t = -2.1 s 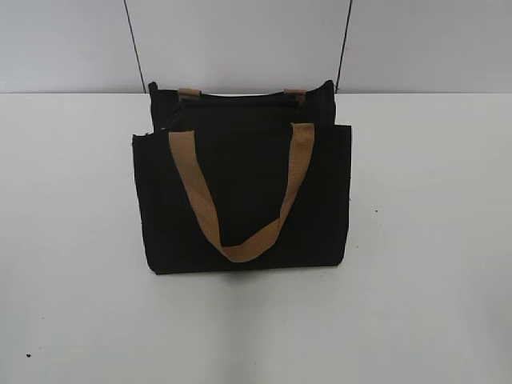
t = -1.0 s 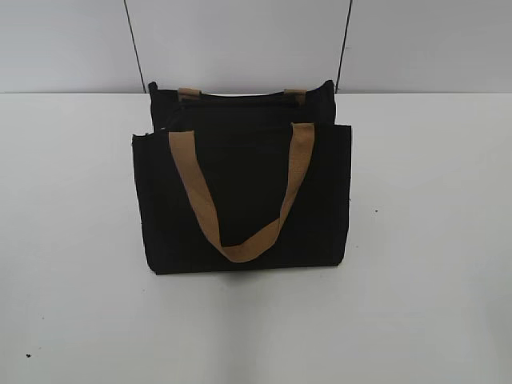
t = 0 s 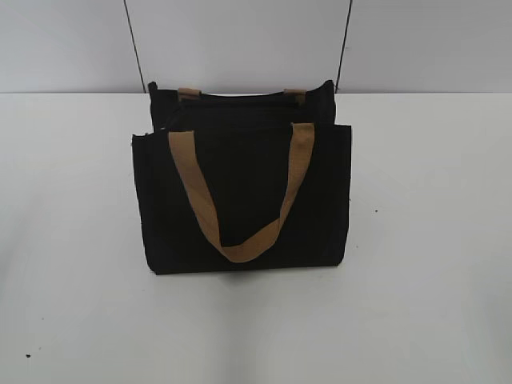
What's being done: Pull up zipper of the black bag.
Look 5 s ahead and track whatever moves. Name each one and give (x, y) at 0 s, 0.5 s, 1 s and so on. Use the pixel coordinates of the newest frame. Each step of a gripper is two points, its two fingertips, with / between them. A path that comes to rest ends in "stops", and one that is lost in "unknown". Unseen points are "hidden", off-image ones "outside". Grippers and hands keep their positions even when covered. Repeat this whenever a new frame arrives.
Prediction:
robot's left gripper: outside outside (120, 186)/(136, 199) (161, 192)/(172, 205) (137, 176)/(148, 189) (124, 169)/(136, 181) (134, 168)/(144, 178) (169, 178)/(177, 191) (174, 171)/(183, 185) (176, 175)/(180, 180) (157, 157)/(158, 158)

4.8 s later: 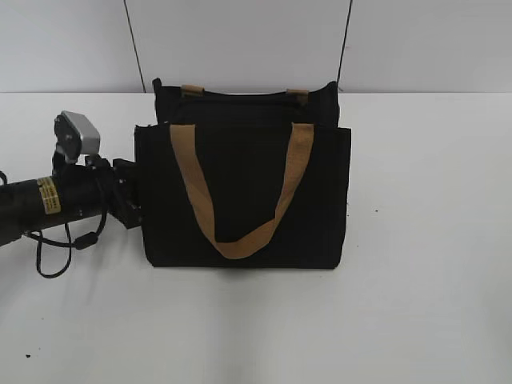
silver zipper pull with ring: hidden (130, 95) (137, 96) (146, 97) (154, 98) (156, 99) (156, 99) (155, 97) hidden hidden (164, 94)
robot's left gripper: (174, 173)/(176, 175) (145, 134)/(146, 135) (109, 84)/(111, 86) (102, 49)/(104, 51) (102, 46)/(104, 48) (103, 47)/(105, 49) (103, 46)/(105, 47) (106, 42)/(108, 44) (107, 41)/(109, 43) (107, 42)/(109, 44) (95, 55)/(97, 56)
robot's right gripper: outside outside outside (509, 157)/outside (303, 70)/(342, 71) (166, 97)/(191, 94) (149, 114)/(170, 110) (145, 110)/(166, 110) (153, 110)/(158, 110) (157, 102)/(157, 102) (169, 111)/(169, 111)

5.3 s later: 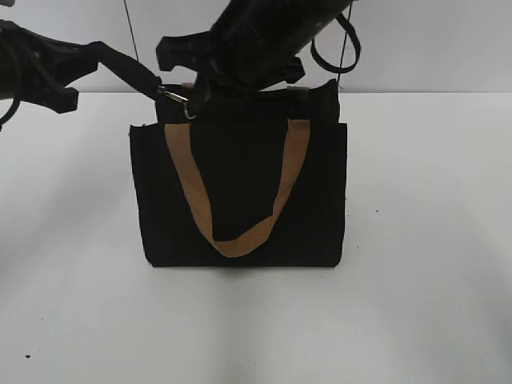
silver zipper pull with ring: (178, 101) (258, 102) (306, 104) (304, 107) (302, 110) stops
robot's left gripper: (95, 56)/(97, 57) (95, 59)/(97, 60) (96, 59)/(98, 60) (62, 79)/(78, 86) (71, 160)/(105, 171) (37, 241)/(68, 258) outside outside stops
robot's right gripper: (197, 110)/(197, 110) (289, 97)/(289, 97) (352, 107)/(352, 107) (347, 113)/(369, 102) (336, 124)/(376, 104) (365, 66)/(413, 45) outside outside stops

